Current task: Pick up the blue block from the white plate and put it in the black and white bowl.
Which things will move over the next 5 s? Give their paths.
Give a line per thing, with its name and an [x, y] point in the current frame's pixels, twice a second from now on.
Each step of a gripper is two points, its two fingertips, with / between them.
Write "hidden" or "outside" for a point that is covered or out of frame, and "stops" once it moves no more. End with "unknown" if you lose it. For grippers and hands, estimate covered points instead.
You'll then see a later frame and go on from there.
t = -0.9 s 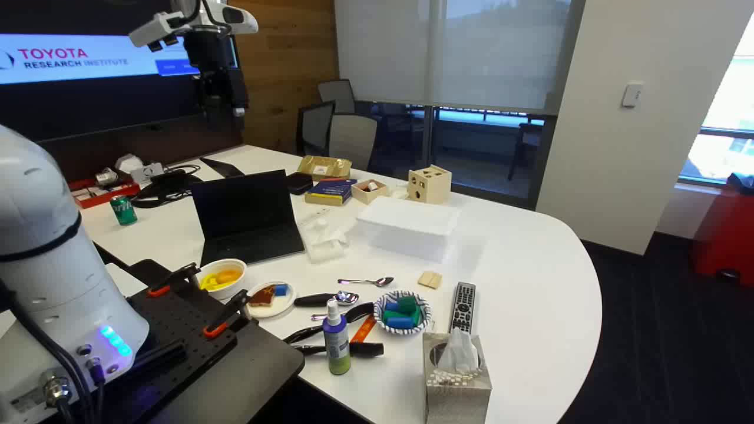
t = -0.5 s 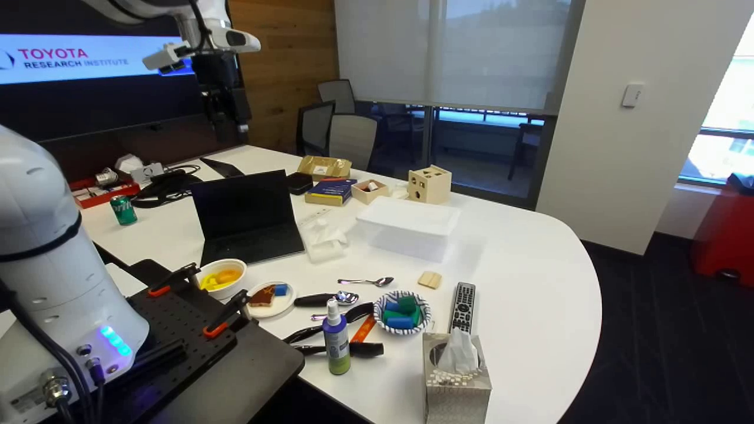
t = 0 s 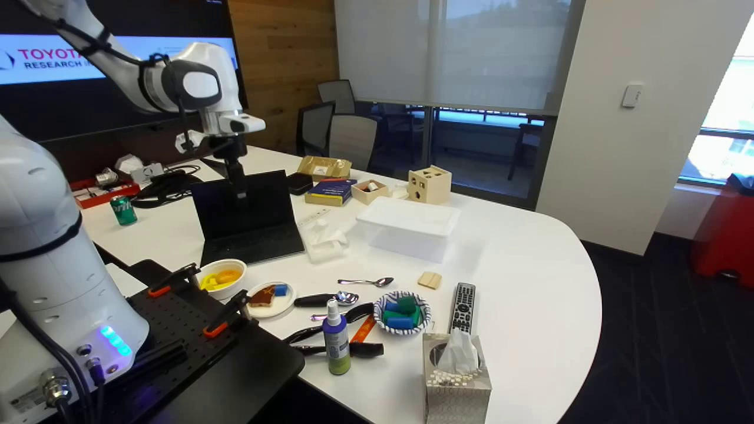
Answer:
small blue block: [280, 290] [280, 290] [280, 290] [280, 290] [278, 291] [277, 291] [276, 290] [281, 284] [307, 278] [341, 274] [376, 269]
gripper: [245, 205]/[239, 196] [245, 259]/[250, 244] [261, 283]/[270, 267] [265, 291]/[277, 276] [269, 294]/[281, 279] [274, 294]/[287, 278] [276, 295]/[282, 286] [277, 294]/[283, 287] [293, 269]/[297, 261] [319, 266]/[324, 256] [380, 278]/[381, 268]

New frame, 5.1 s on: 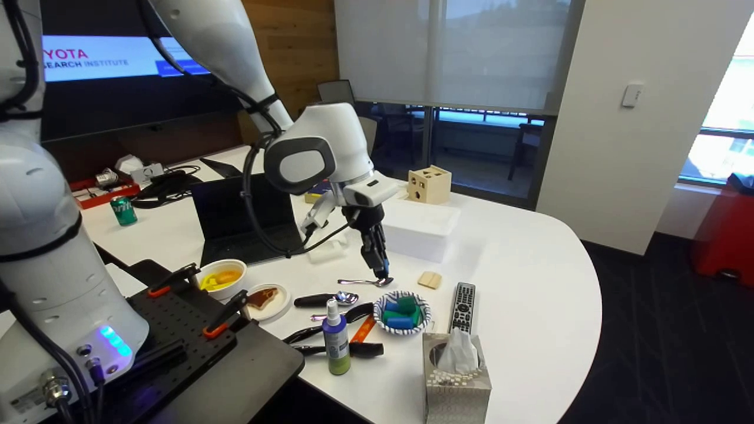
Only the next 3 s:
small blue block: [381, 269] hidden hidden hidden [384, 289] [383, 298] [383, 305]
gripper: [386, 275]/[386, 265] [393, 261]/[390, 251] [385, 290]/[382, 280] [386, 299]/[383, 289] [387, 294]/[383, 284] [380, 302]/[376, 293] [389, 307]/[385, 297]

